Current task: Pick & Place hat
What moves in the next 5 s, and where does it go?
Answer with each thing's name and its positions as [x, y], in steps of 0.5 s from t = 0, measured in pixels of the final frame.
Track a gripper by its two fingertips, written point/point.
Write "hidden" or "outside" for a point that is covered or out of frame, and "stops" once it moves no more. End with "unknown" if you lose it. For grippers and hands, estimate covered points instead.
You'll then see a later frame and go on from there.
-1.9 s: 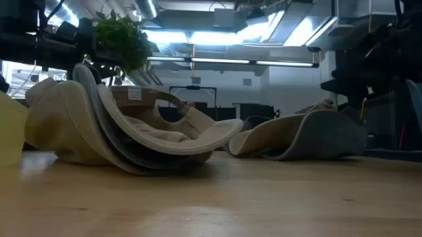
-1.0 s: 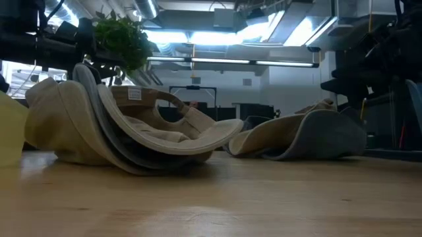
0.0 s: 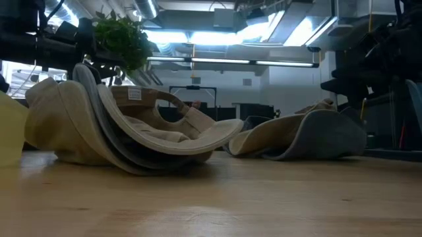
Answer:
beige baseball cap: [166, 122] [166, 122] [166, 122] [166, 122] [166, 122] [166, 122] [166, 122] [166, 121] [162, 109] [167, 76] [177, 46]
robot's left gripper: [118, 74]/[124, 62] [118, 74]/[124, 62] [117, 74]/[123, 64] [125, 63]/[126, 55] [141, 61]/[140, 49] [135, 83]/[130, 68] [132, 105]/[131, 93] [134, 109]/[135, 107] [164, 68]/[165, 68] [174, 24]/[174, 24] outside

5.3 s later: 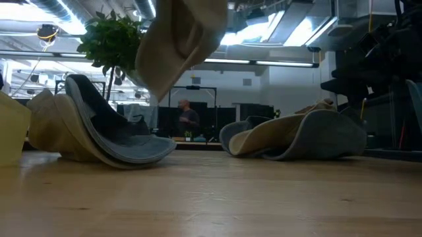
beige baseball cap: [183, 30] [183, 15] [193, 11] [203, 8] [207, 4] [200, 1] [196, 0] [195, 3] [190, 15] [200, 27] [207, 37]
robot's right gripper: [333, 76]/[323, 87] [323, 45]/[317, 66] [318, 39]/[316, 60] [306, 18]/[300, 39] [259, 17]/[256, 37] [211, 23]/[217, 39] [191, 27]/[201, 39] [199, 37]/[207, 41] [208, 46]/[209, 46] [221, 48]/[222, 48] [236, 51]/[237, 50]

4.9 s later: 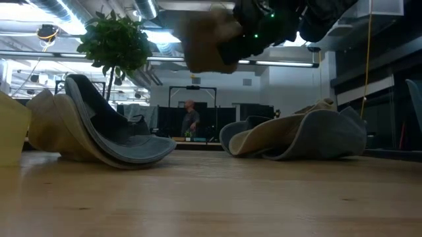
beige baseball cap: [208, 38] [198, 32] [192, 28] [191, 28] [190, 28] [189, 28] [190, 27] [188, 19] [184, 13] stops
robot's left gripper: outside outside outside outside outside [184, 14]/[183, 8] [197, 22]/[197, 21] [195, 27]/[195, 29] [195, 25]/[196, 27] [191, 15]/[191, 15] outside
robot's right gripper: [236, 51]/[237, 51] [219, 40]/[220, 40] [214, 37]/[214, 36] [214, 37]/[214, 37] [212, 36]/[213, 36] [212, 37]/[213, 36] [213, 37]/[213, 36] [204, 19]/[205, 19] [199, 9]/[199, 10] [199, 9]/[200, 9] [207, 19]/[208, 19]

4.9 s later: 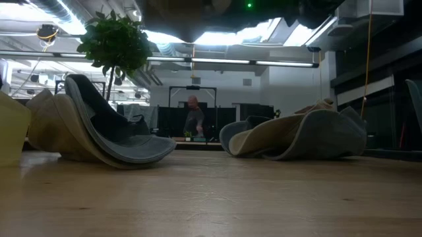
beige baseball cap: [183, 9] [186, 11] [191, 14] [185, 13] [178, 10] [173, 9] [171, 9] [165, 10] [168, 5] [170, 0] [166, 0]
robot's right gripper: [205, 17]/[206, 17] [206, 18]/[207, 18] [218, 22]/[219, 22] [211, 15]/[211, 15] [203, 14]/[204, 14] [200, 14]/[201, 14] [200, 17]/[203, 17] [191, 20]/[198, 22] [169, 27]/[180, 32] [160, 15]/[176, 21] [173, 19]/[177, 20]

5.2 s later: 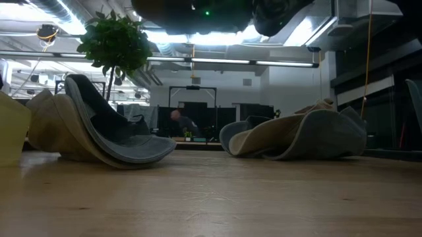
beige baseball cap: [165, 0] [171, 7] [177, 5] [183, 4] [189, 3] [188, 1] [182, 4] [169, 16] [162, 11] [156, 7] [158, 17]
robot's right gripper: [180, 23]/[181, 23] [205, 30]/[205, 30] [230, 38]/[231, 37] [222, 38]/[222, 38] [232, 19]/[233, 19] [228, 18]/[229, 18] [221, 20]/[222, 19] [206, 40]/[210, 39] [178, 23]/[187, 30] [184, 23]/[192, 34] [184, 14]/[187, 21]

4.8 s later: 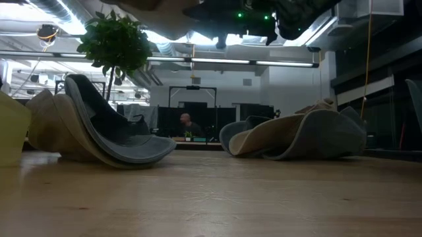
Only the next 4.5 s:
beige baseball cap: [152, 4] [168, 38] [185, 71] [203, 77] [195, 81] [185, 58] [175, 34] [174, 23] [175, 14] [176, 5]
robot's right gripper: [183, 11]/[188, 22] [185, 24]/[185, 25] [216, 68]/[216, 68] [230, 66]/[230, 66] [229, 66]/[229, 66] [217, 31]/[217, 31] [223, 10]/[223, 10] outside outside outside

